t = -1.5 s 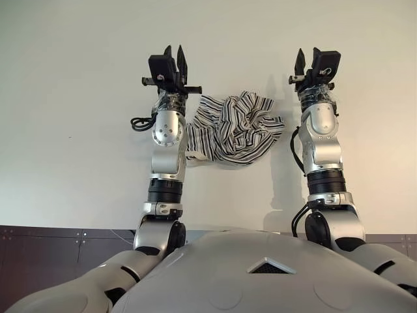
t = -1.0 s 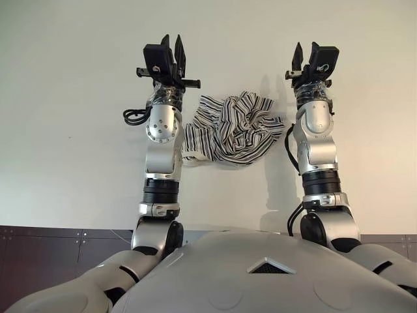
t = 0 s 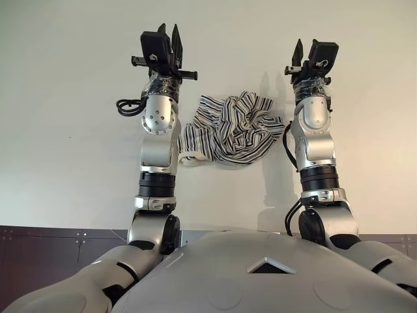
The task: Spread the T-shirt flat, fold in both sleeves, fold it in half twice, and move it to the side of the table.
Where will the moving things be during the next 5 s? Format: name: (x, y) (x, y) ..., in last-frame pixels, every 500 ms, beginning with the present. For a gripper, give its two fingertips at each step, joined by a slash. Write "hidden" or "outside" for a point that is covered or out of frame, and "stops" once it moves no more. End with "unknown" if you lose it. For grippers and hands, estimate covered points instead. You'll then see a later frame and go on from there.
striped T-shirt: (233, 129) (229, 119) (226, 108) (224, 106) (224, 105) (233, 112) (236, 121) stops
left gripper: (164, 23)/(175, 23) (175, 76)/(181, 79) (187, 128)/(188, 134) (180, 129)/(182, 137) (178, 127)/(181, 134) (180, 126)/(182, 134) (177, 135)/(178, 143) (184, 145)/(184, 155) (186, 156)/(185, 166) (185, 152)/(184, 158) (181, 154)/(179, 158)
right gripper: (299, 38)/(313, 39) (290, 60)/(299, 58) (282, 81)/(286, 76) (271, 130)/(274, 118) (258, 128)/(261, 117) (280, 149)/(280, 137) (294, 164)/(295, 149) (297, 158)/(299, 144) (296, 158)/(298, 144) (295, 157)/(297, 143) (298, 153)/(299, 141)

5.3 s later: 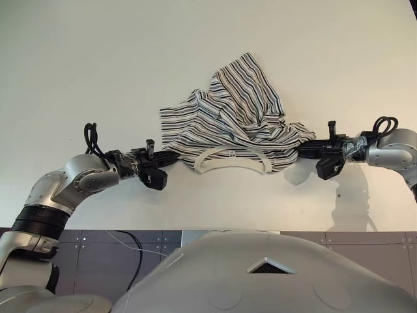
striped T-shirt: (235, 122) (244, 113) (241, 69) (218, 18) (226, 36) (241, 92) (242, 125) (231, 127) (205, 131) (197, 130) (207, 122)
left gripper: (180, 155)/(179, 158) (172, 104)/(171, 110) outside outside (173, 79)/(172, 85) (178, 132)/(177, 138) (185, 154)/(186, 161) (180, 113)/(183, 123) (155, 126)/(156, 134) (148, 132)/(148, 139) (154, 131)/(155, 138)
right gripper: (296, 153)/(295, 148) (335, 113)/(334, 105) outside outside (325, 68)/(325, 62) (324, 127)/(324, 120) (326, 158)/(327, 151) (320, 123)/(323, 114) (288, 134)/(290, 125) (265, 134)/(265, 126) (283, 98)/(285, 89)

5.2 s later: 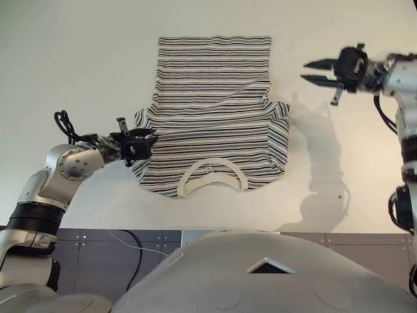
striped T-shirt: (212, 118) (207, 120) (206, 120) (202, 120) (199, 127) (206, 140) (228, 145) (228, 145) (228, 145) (228, 145) (232, 144)
left gripper: (156, 130)/(158, 137) (173, 121)/(175, 130) (201, 144)/(203, 152) (187, 151)/(188, 158) (185, 159)/(186, 167) (184, 161)/(185, 169) (127, 151)/(134, 156) (127, 173)/(134, 175) (128, 171)/(132, 172) (137, 167)/(139, 169) (161, 159)/(163, 162)
right gripper: (300, 76)/(304, 65) (280, 181)/(283, 166) (278, 151)/(286, 133) (285, 113)/(297, 97) (295, 142)/(300, 127) (271, 141)/(273, 126) (313, 133)/(321, 119) (353, 89)/(369, 76) (348, 92)/(364, 79) (345, 94)/(360, 81) (341, 95)/(356, 82)

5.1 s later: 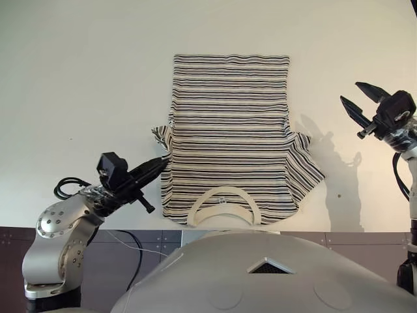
striped T-shirt: (233, 143) (236, 143) (237, 143) (238, 138) (239, 129) (241, 121) (242, 119) (241, 119) (237, 118) stops
left gripper: (167, 157)/(169, 160) (188, 166)/(190, 170) (185, 160)/(188, 165) (190, 135)/(193, 142) (191, 114)/(195, 120) (173, 112)/(178, 118) (183, 118)/(188, 124) (190, 119)/(195, 125) (192, 117)/(197, 123) (203, 121)/(207, 127) (171, 167)/(175, 175)
right gripper: (340, 96)/(355, 83) (334, 97)/(348, 84) (313, 125)/(324, 111) (290, 130)/(297, 116) (290, 130)/(298, 119) (325, 152)/(336, 148) (322, 150)/(332, 149) (318, 150)/(322, 149) (290, 143)/(295, 140) (274, 151)/(279, 145) (319, 170)/(324, 159)

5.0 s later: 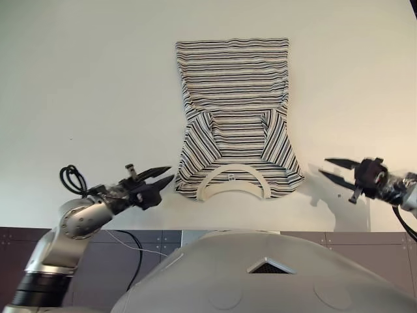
striped T-shirt: (236, 119) (236, 119) (237, 119) (237, 119) (238, 123) (241, 129) (244, 134) (242, 125) (240, 112) (238, 98) (234, 109)
left gripper: (171, 167)/(175, 175) (178, 177)/(178, 187) (196, 183)/(195, 190) (192, 182)/(191, 187) (187, 176)/(186, 181) (183, 166)/(182, 172) (178, 156)/(177, 163) (192, 142)/(192, 150) (210, 126)/(212, 136) (229, 110)/(232, 122) (208, 126)/(209, 139)
right gripper: (319, 170)/(324, 159) (304, 191)/(309, 171) (300, 187)/(304, 166) (299, 183)/(299, 161) (304, 177)/(302, 159) (315, 173)/(313, 160) (325, 169)/(324, 161) (314, 144)/(314, 135) (298, 113)/(298, 103) (281, 83)/(283, 70) (295, 103)/(297, 89)

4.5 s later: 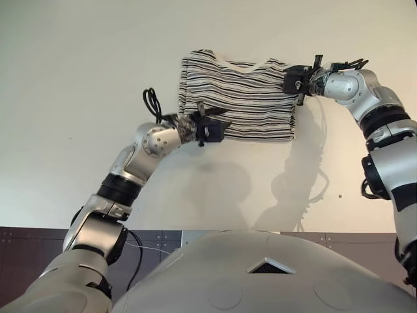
striped T-shirt: (238, 98) (234, 109) (230, 119) (230, 120) (230, 120) (228, 120) (227, 121) (226, 121) (238, 145) (239, 119) (235, 118)
left gripper: (229, 110)/(232, 122) (208, 126)/(209, 139) (186, 142)/(187, 156) (200, 161)/(198, 174) (206, 165)/(204, 175) (203, 167)/(202, 172) (202, 169)/(200, 173) (201, 170)/(199, 173) (195, 177)/(194, 182) (204, 91)/(204, 95) (195, 75)/(200, 82)
right gripper: (281, 83)/(283, 70) (295, 103)/(297, 89) (308, 123)/(311, 107) (303, 136)/(306, 122) (297, 146)/(299, 132) (288, 170)/(285, 156) (275, 169)/(270, 155) (268, 167)/(264, 161) (293, 187)/(292, 179) (280, 98)/(280, 93) (257, 101)/(258, 93)

